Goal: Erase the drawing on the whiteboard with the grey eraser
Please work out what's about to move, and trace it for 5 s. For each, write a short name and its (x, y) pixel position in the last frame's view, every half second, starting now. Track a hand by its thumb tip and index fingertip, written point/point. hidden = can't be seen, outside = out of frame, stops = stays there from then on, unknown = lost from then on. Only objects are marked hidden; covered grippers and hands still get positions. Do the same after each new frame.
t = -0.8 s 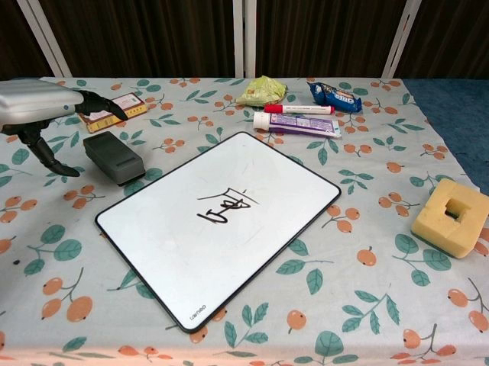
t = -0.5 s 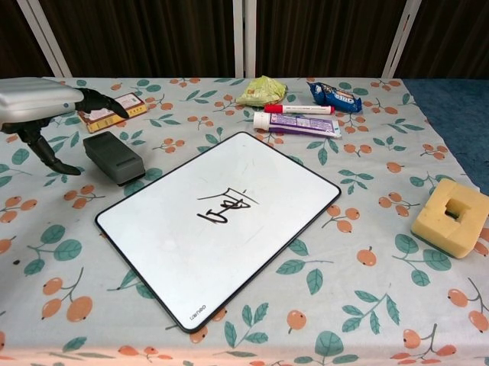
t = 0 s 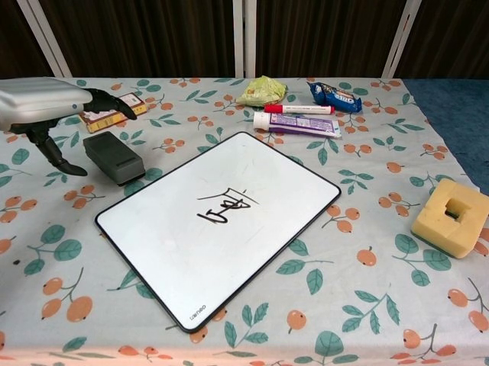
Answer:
grey eraser: (114, 158) (114, 158) (113, 159) (116, 152) (137, 165) (172, 204) (196, 212) (214, 185) (229, 175) (239, 202) (193, 168)
robot hand: (86, 174)/(136, 118) (100, 175)/(147, 133) (104, 171)/(135, 146) (110, 163)/(131, 142) (130, 178)/(154, 154) (161, 219)/(190, 193) (189, 228)/(217, 202) (210, 199)/(233, 173) (227, 190)/(247, 162) (236, 219)/(261, 191) (188, 185)/(213, 157)

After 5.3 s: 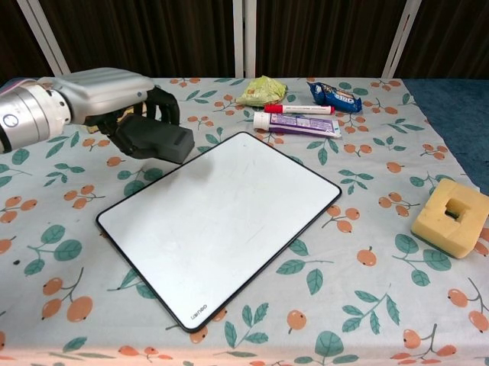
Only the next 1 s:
grey eraser: (156, 138) (123, 148) (115, 148)
robot hand: (152, 153)/(174, 126) (120, 161)/(139, 136) (95, 147)/(121, 92)

